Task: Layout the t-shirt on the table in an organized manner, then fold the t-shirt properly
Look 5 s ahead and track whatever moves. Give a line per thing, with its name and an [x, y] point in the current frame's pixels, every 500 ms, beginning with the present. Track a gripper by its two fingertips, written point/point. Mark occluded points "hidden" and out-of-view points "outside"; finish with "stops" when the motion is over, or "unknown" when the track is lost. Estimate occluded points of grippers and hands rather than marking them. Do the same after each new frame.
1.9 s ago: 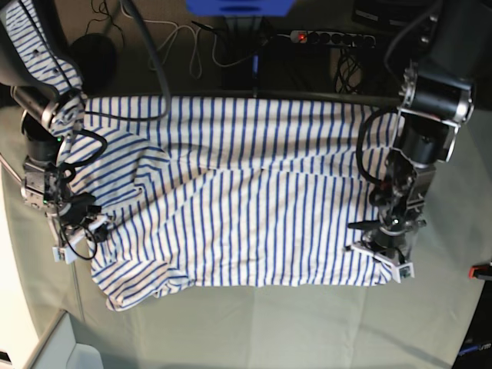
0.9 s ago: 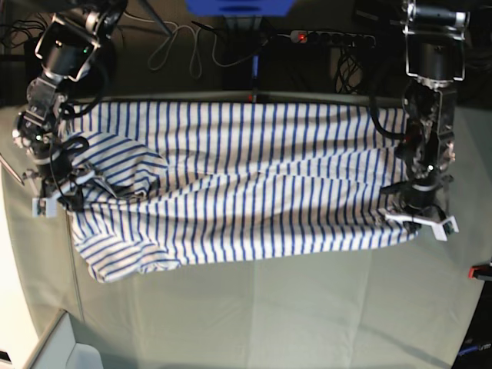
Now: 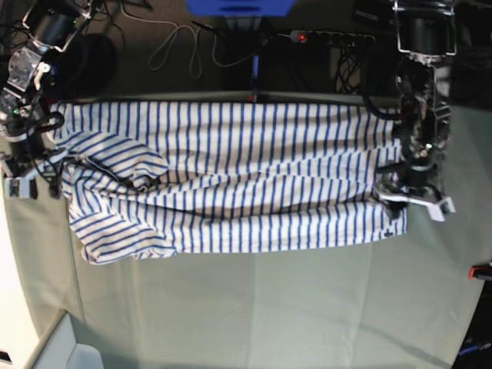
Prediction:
blue and white striped t-shirt: [233, 179] [233, 179] [233, 179] [233, 179] [233, 179] [234, 183] [238, 195] [239, 194] [236, 178] [234, 165] [231, 158]
robot's left gripper: [411, 199]/[391, 212] [423, 220]/[406, 236] [413, 224]/[396, 237] [408, 227]/[407, 228] [408, 227]/[407, 228] [410, 253]/[409, 254] [416, 299]/[415, 300] [421, 305]/[420, 306] [432, 250]/[431, 251] [439, 195]/[438, 196] [446, 177]/[446, 178]
robot's right gripper: [62, 194]/[42, 194] [75, 215]/[55, 216] [77, 224]/[57, 225] [89, 250]/[71, 249] [112, 239]/[97, 241] [84, 268]/[83, 268] [70, 289]/[68, 289] [57, 273]/[56, 273] [70, 214]/[68, 214] [70, 165]/[68, 165] [53, 140]/[52, 139]

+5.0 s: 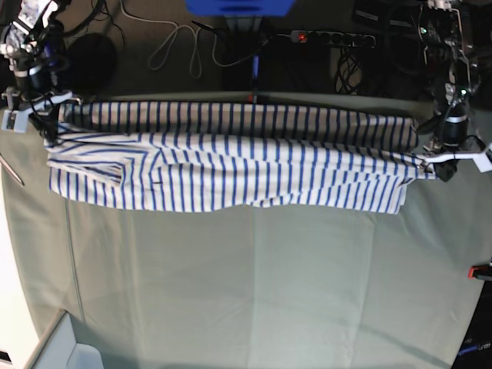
blue and white striped t-shirt: [231, 158] [229, 156] [228, 155] [228, 155] [228, 155] [221, 156] [210, 158] [194, 159] [181, 160] stops
robot's left gripper: [446, 177]/[446, 178] [441, 157]/[440, 158] [442, 153]/[436, 160] [449, 160]/[433, 180] [422, 160]/[404, 179] [407, 167]/[405, 169] [418, 206]/[416, 208] [261, 208]/[258, 208] [187, 187]/[184, 185] [186, 187]/[167, 178] [250, 205]/[239, 203]
robot's right gripper: [53, 140]/[52, 139] [59, 127]/[58, 126] [60, 119]/[59, 119] [53, 118]/[38, 114] [61, 139]/[45, 136] [103, 131]/[86, 130] [99, 142]/[83, 140] [99, 141]/[83, 140] [95, 141]/[78, 140] stops

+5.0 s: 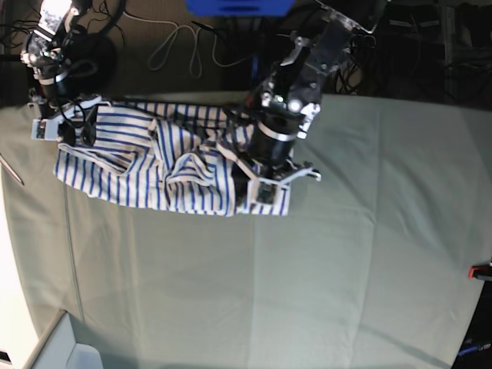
blue and white striped t-shirt: [178, 159] [178, 159] [178, 159] [181, 159] [181, 159] [194, 162] [227, 171] [238, 168] [238, 167] [239, 166] [241, 163]
robot's left gripper: [250, 205]/[239, 203] [163, 146]/[159, 142] [291, 207]/[286, 206] [339, 200]/[334, 200] [343, 200]/[338, 201] [394, 203]/[390, 204] [452, 194]/[448, 196] [456, 187]/[452, 189] [451, 186]/[447, 188] [438, 185]/[425, 194] [361, 200]/[337, 205]
robot's right gripper: [93, 143]/[77, 142] [78, 163]/[61, 162] [64, 160]/[40, 155] [90, 150]/[65, 146] [85, 151]/[82, 150] [96, 180]/[91, 181] [231, 192]/[226, 195] [285, 180]/[281, 183] [286, 182]/[259, 204] [276, 139]/[273, 141] [243, 164]/[240, 166]

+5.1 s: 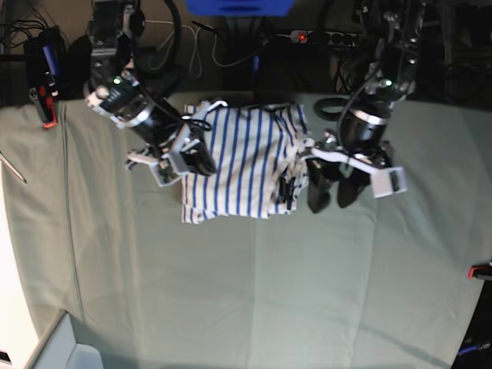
blue and white striped t-shirt: [241, 162] [241, 162] [252, 165] [249, 164] [245, 162] [242, 161] [241, 161] [240, 161] [238, 167] [229, 188] [209, 181]
robot's left gripper: [343, 203]/[319, 207] [299, 214]/[275, 215] [309, 206]/[303, 206] [299, 213]/[280, 215] [304, 194]/[285, 196] [306, 208]/[285, 209] [328, 151]/[302, 162] [299, 154]/[272, 161] [287, 161]/[281, 163] [272, 215]/[266, 213] [199, 211]/[197, 205]
robot's right gripper: [218, 168]/[215, 169] [186, 160]/[184, 162] [189, 151]/[187, 152] [219, 181]/[216, 183] [222, 145]/[219, 146] [208, 161]/[205, 163] [206, 158]/[203, 160] [206, 151]/[203, 153] [199, 153]/[196, 154] [149, 164]/[147, 166] [137, 165]/[134, 167]

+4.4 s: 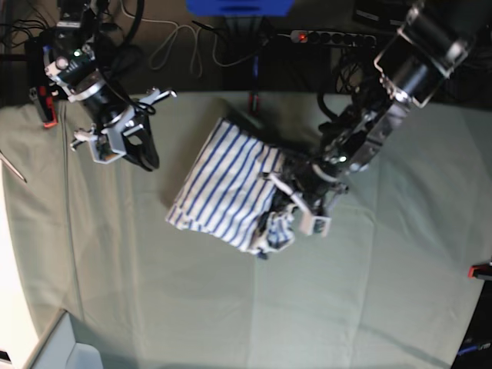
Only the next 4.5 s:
blue and white striped t-shirt: [233, 190] [213, 183] [194, 176] [186, 173] [188, 194] [188, 179] stops
robot's left gripper: [283, 206]/[277, 205] [214, 213]/[211, 207] [185, 207]/[184, 201] [190, 225]/[184, 201] [194, 281]/[182, 256] [204, 263]/[191, 239] [309, 276]/[287, 261] [397, 166]/[383, 164] [374, 49]/[374, 49] [329, 32]/[329, 32]
robot's right gripper: [157, 164]/[154, 165] [134, 165]/[131, 166] [134, 167]/[131, 168] [135, 175]/[132, 176] [135, 178]/[132, 179] [160, 176]/[157, 178] [170, 153]/[167, 154] [122, 155]/[120, 156] [144, 56]/[142, 56] [171, 26]/[169, 26]

